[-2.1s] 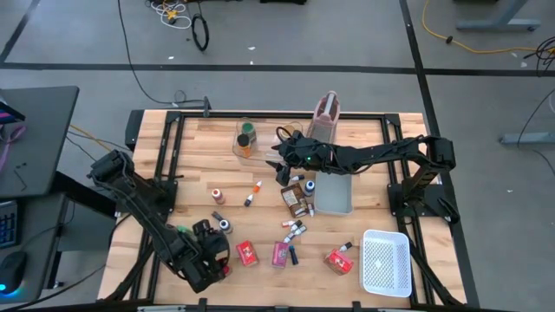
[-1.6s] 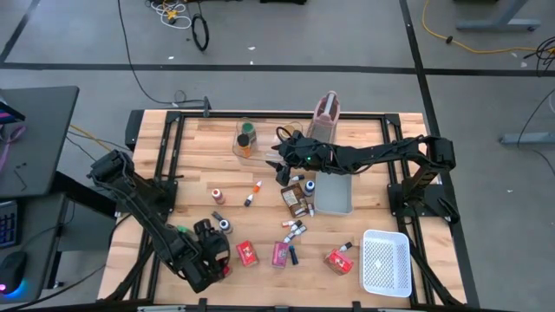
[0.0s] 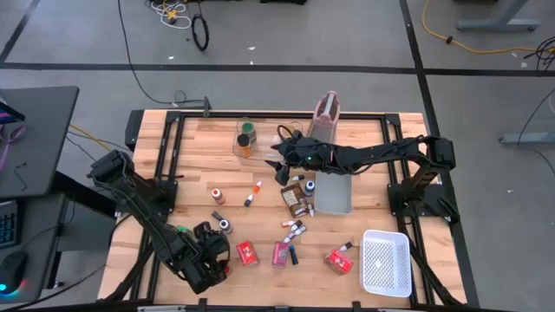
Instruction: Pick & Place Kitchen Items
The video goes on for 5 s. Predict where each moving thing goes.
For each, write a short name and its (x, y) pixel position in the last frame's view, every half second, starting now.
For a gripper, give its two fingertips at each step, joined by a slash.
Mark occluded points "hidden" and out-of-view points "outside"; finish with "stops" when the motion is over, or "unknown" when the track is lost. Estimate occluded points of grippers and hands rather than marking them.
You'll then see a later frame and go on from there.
robot's left gripper: (224, 244)/(229, 260) (229, 250)/(233, 267) (233, 248)/(237, 266) (231, 250)/(235, 268) (235, 258)/(238, 277) (235, 261)/(237, 280) (222, 264)/(227, 281) (220, 262)/(226, 279) (211, 262)/(218, 278) (210, 262)/(219, 278) (213, 257)/(224, 276)
robot's right gripper: (265, 161)/(271, 148) (258, 143)/(266, 130) (260, 145)/(267, 131) (259, 148)/(266, 134) (254, 177)/(258, 157) (255, 202)/(256, 180) stops

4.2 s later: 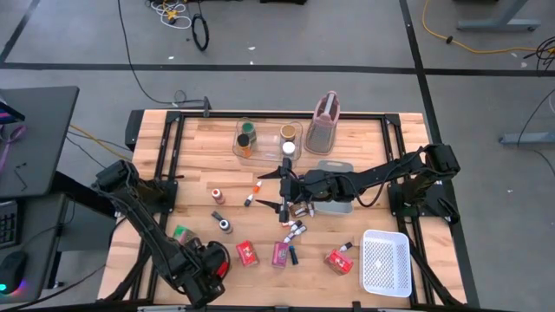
red-lidded spice jar: (220, 268) (220, 267) (220, 267) (220, 266) (221, 259) (227, 230) (250, 174) (267, 143) stops
robot's left gripper: (211, 262)/(219, 278) (212, 259)/(222, 277) (214, 261)/(224, 279) (215, 260)/(222, 274) (217, 260)/(223, 271) (224, 226)/(230, 238) (253, 165)/(256, 180) (270, 135)/(272, 146) (272, 131)/(273, 142) stops
robot's right gripper: (256, 200)/(258, 178) (257, 202)/(258, 180) (257, 202)/(258, 180) (257, 201)/(258, 179) (257, 202)/(258, 180) (267, 197)/(269, 175) (281, 193)/(284, 172) (290, 186)/(295, 166) stops

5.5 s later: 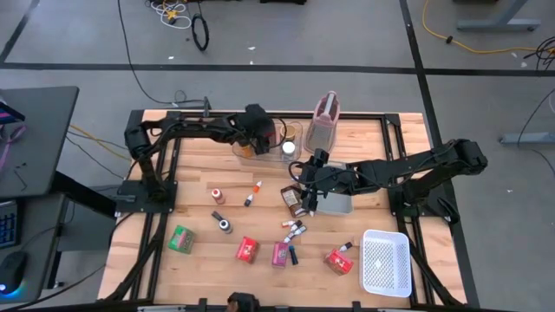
robot's left gripper: (267, 121)/(270, 136) (261, 112)/(267, 130) (245, 139)/(246, 159) (246, 166)/(245, 185) stops
robot's right gripper: (291, 187)/(296, 167) (290, 186)/(296, 167) (289, 193)/(293, 174) (289, 200)/(292, 180) (282, 195)/(285, 179) (290, 195)/(291, 180) (277, 192)/(276, 176) (281, 197)/(279, 183) (286, 200)/(283, 188) (284, 197)/(281, 187) (282, 191)/(281, 189)

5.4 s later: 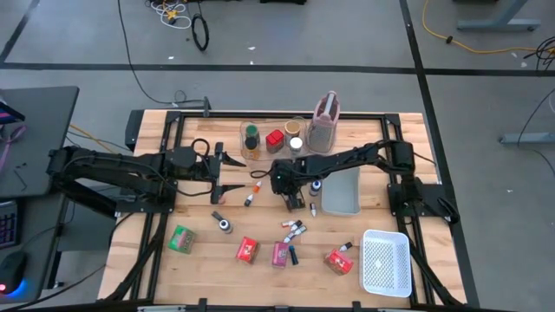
brown box: (292, 195) (285, 172) (276, 151) stops
robot's right gripper: (282, 191)/(282, 191) (271, 159)/(271, 158) (268, 143)/(268, 142) (266, 151)/(266, 149) (266, 153)/(268, 143) (268, 154)/(271, 142) (268, 156)/(271, 143) (283, 182)/(284, 169) (303, 185)/(305, 173) (311, 187)/(313, 176) (316, 190)/(318, 179)

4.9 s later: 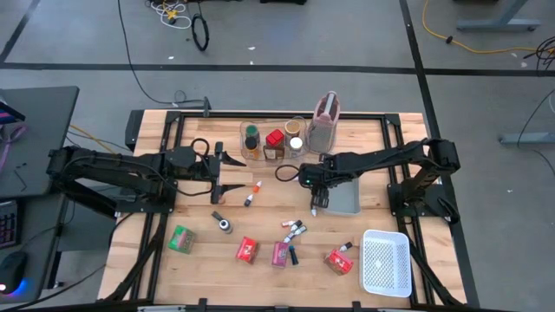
dark blue bottle with white cap: hidden hidden (311, 184) (328, 172) hidden hidden hidden (350, 174) stops
robot's left gripper: (246, 166)/(245, 185) (246, 166)/(245, 185) (246, 166)/(245, 185) (246, 166)/(246, 184) (246, 166)/(246, 184) (246, 166)/(246, 184) (246, 166)/(246, 184) (237, 170)/(238, 187) (222, 181)/(223, 196) (214, 181)/(217, 194) (221, 183)/(222, 189)
robot's right gripper: (315, 190)/(318, 178) (316, 188)/(317, 180) (310, 186)/(311, 178) (336, 172)/(340, 164) (348, 179)/(353, 172) (348, 176)/(354, 167) (326, 160)/(334, 147) (301, 142)/(308, 129) (297, 147)/(304, 134) stops

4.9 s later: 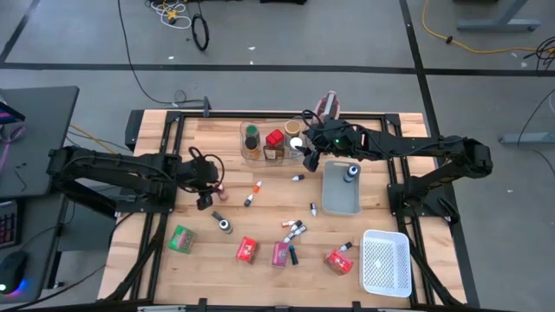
red bottle with white cap: (221, 192) (239, 184) (245, 173) (248, 172) (251, 170) (251, 171) (251, 171) (266, 164) (285, 154) (303, 148) (320, 157)
robot's left gripper: (219, 184)/(220, 190) (236, 177)/(237, 184) (244, 168)/(244, 176) (247, 168)/(248, 175) (249, 165)/(250, 173) (249, 167)/(250, 174) (249, 167)/(250, 176) (250, 169)/(250, 178) (248, 162)/(250, 174) stops
robot's right gripper: (296, 147)/(303, 133) (291, 151)/(298, 138) (254, 177)/(254, 162) (246, 177)/(246, 165) (250, 180)/(250, 167) (249, 177)/(249, 162) (250, 177)/(250, 169) (251, 178)/(252, 169) (268, 169)/(270, 161) (312, 157)/(318, 149) (323, 163)/(329, 158)

